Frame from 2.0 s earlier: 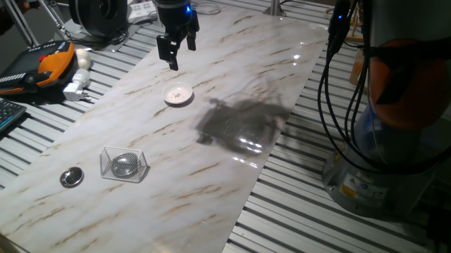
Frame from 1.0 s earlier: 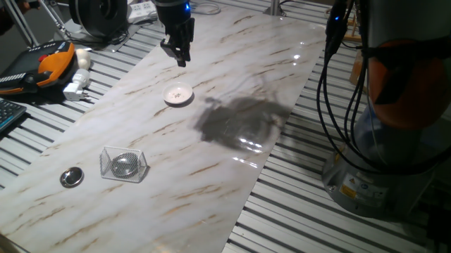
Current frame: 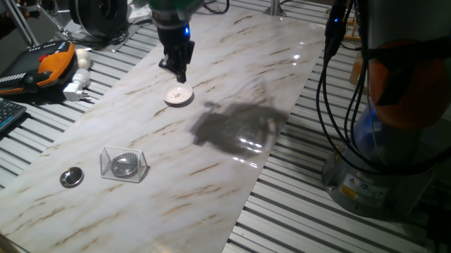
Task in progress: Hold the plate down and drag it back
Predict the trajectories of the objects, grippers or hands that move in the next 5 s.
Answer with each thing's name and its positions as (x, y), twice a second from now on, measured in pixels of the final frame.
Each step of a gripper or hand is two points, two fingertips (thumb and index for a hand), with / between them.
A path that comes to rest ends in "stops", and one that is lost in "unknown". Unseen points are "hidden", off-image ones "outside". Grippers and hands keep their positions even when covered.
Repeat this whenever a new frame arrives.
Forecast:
operator's hand: (34, 15)/(37, 11) (34, 20)/(38, 15) (36, 23)/(40, 18) (34, 25)/(38, 20) (32, 25)/(37, 20) (32, 24)/(37, 19) (33, 22)/(37, 18) (33, 19)/(37, 14) stops
gripper: (181, 79)/(181, 79) (179, 91)/(179, 91) (178, 98)/(178, 98) (177, 102)/(177, 102) (172, 104)/(172, 104) (171, 105)/(171, 105) (172, 105)/(172, 105) (171, 105)/(171, 105) (169, 106)/(169, 106) (159, 111)/(159, 111) (149, 118)/(149, 118)

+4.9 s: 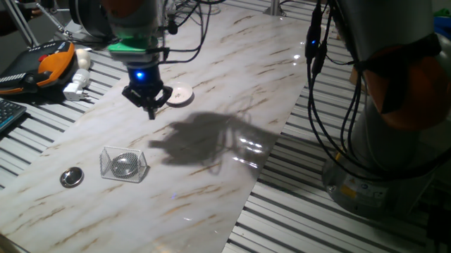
gripper: (150, 117)/(150, 117) (146, 123)/(146, 123) (143, 128)/(143, 128) (140, 133)/(140, 133) (139, 135)/(139, 135) (139, 135)/(139, 135) (139, 135)/(139, 135) (137, 134)/(137, 134) (129, 139)/(129, 139) (126, 144)/(126, 144) (125, 146)/(125, 146)

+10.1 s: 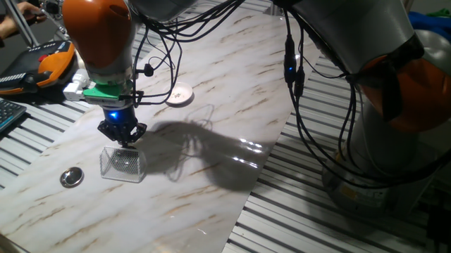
shiny metal plate: (125, 157) (126, 156) (127, 154) (128, 151) (130, 147) (129, 146) (128, 147) (129, 143) (130, 141) (131, 139) (133, 136)
gripper: (126, 148)/(126, 148) (126, 147)/(126, 147) (127, 145)/(127, 145) (128, 142)/(128, 142) (129, 138)/(129, 138) (130, 137)/(130, 137) (129, 140)/(129, 140) (130, 138)/(130, 138) (132, 135)/(132, 135) (134, 132)/(134, 132) (135, 130)/(135, 130)

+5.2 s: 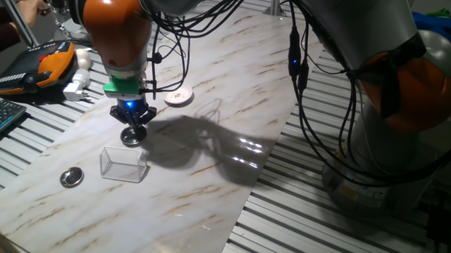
shiny metal plate: (133, 135) (135, 132) (137, 129) (139, 127) (140, 126) (140, 125) (140, 125) (140, 125) (141, 123) (142, 120) (142, 117)
operator's hand: (42, 11)/(47, 6) (43, 9)/(48, 5) (44, 8)/(49, 4) (44, 8)/(49, 3) (40, 8)/(45, 2) (32, 9)/(36, 3) (27, 7)/(31, 2) (25, 6)/(29, 2) (24, 5)/(28, 1) outside outside
gripper: (135, 128)/(135, 128) (138, 126)/(138, 126) (140, 123)/(140, 123) (141, 121)/(141, 121) (142, 120)/(142, 120) (143, 120)/(143, 120) (143, 120)/(143, 120) (143, 121)/(143, 121) (142, 119)/(142, 119) (144, 115)/(144, 115) (145, 112)/(145, 112)

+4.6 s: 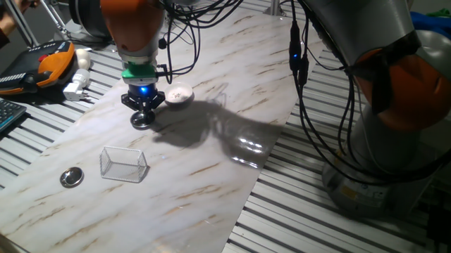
shiny metal plate: (142, 119) (142, 116) (145, 112) (147, 108) (149, 104) (150, 102) (151, 99) (152, 96) (152, 94) stops
gripper: (144, 115)/(144, 115) (146, 112)/(146, 112) (147, 107)/(147, 107) (147, 103)/(147, 103) (148, 99)/(148, 99) (150, 96)/(150, 96) (152, 93)/(152, 93) (153, 91)/(153, 91) (155, 89)/(155, 89) (157, 88)/(157, 88) (159, 88)/(159, 88)

